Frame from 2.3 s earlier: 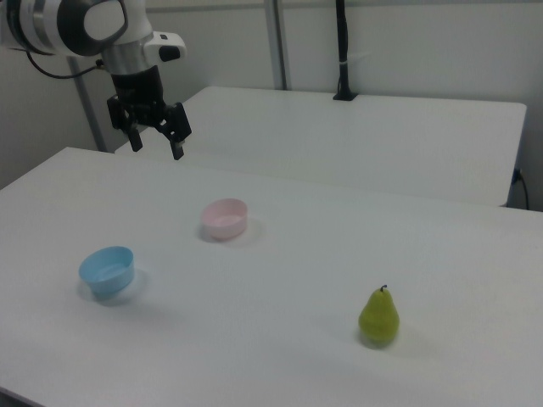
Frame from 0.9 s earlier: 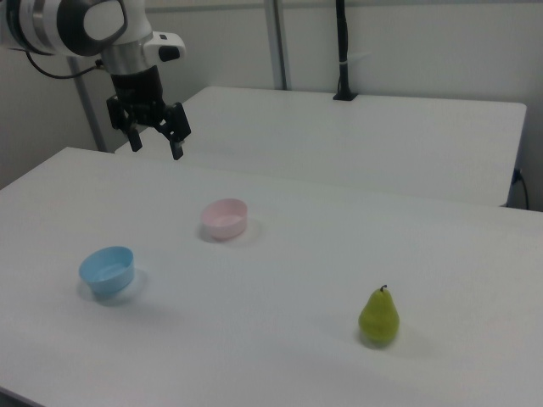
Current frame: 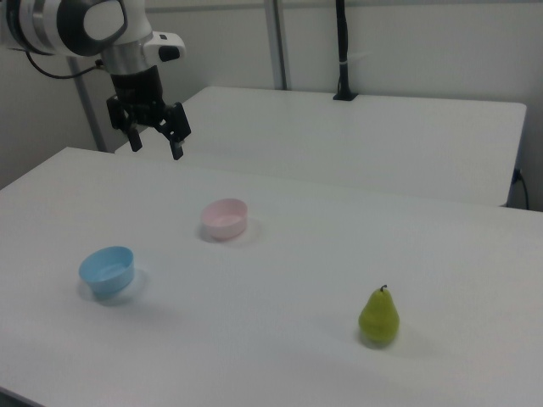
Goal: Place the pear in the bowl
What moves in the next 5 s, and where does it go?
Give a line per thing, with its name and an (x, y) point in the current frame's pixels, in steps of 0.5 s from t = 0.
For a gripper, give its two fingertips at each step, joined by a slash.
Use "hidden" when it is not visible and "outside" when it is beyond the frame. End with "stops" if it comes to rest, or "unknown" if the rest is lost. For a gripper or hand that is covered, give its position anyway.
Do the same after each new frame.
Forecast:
gripper: (178, 157)/(140, 150) (178, 157)/(140, 150) (178, 157)/(140, 150) (178, 157)/(140, 150) (194, 158)/(153, 154) (239, 170)/(192, 170) (283, 198)/(234, 197) (339, 235)/(288, 231) (386, 269)/(336, 266) (397, 294)/(349, 291) (397, 314)/(357, 312)

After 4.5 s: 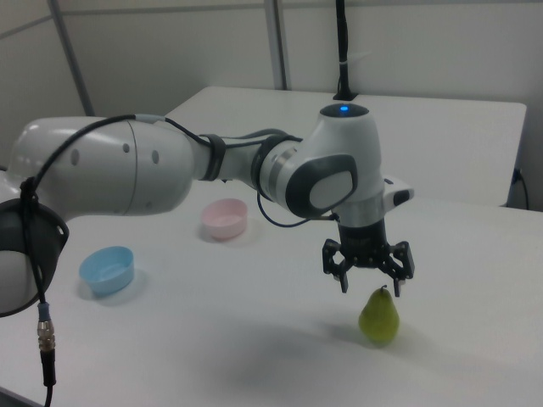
green pear: (379, 318) (377, 317) (372, 305) (340, 261) (292, 213) (255, 190) (221, 168) (219, 167) (218, 174) (219, 187) (219, 200)
gripper: (397, 293)/(349, 290) (398, 314)/(356, 312) (393, 315)/(362, 313) (357, 258)/(327, 257) (304, 208)/(275, 207) (264, 182)/(238, 179) (233, 169)/(209, 166) (227, 163)/(203, 161) (233, 175)/(210, 173) (228, 189)/(207, 188) (228, 200)/(208, 199)

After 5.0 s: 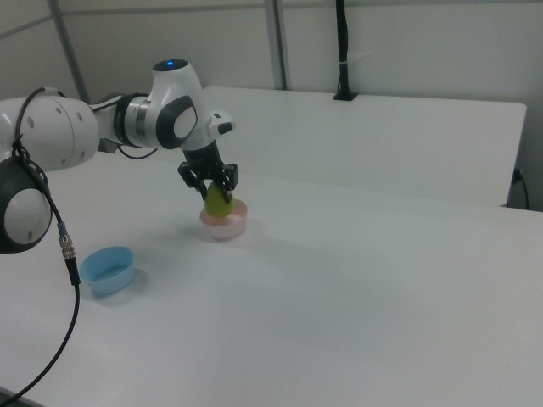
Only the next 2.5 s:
green pear: (219, 200) (220, 205) (222, 211) stops
gripper: (228, 200)/(208, 199) (231, 208)/(210, 207) (235, 194)/(202, 192) (211, 151)/(174, 148) (178, 145)/(138, 140) (191, 154)/(150, 148)

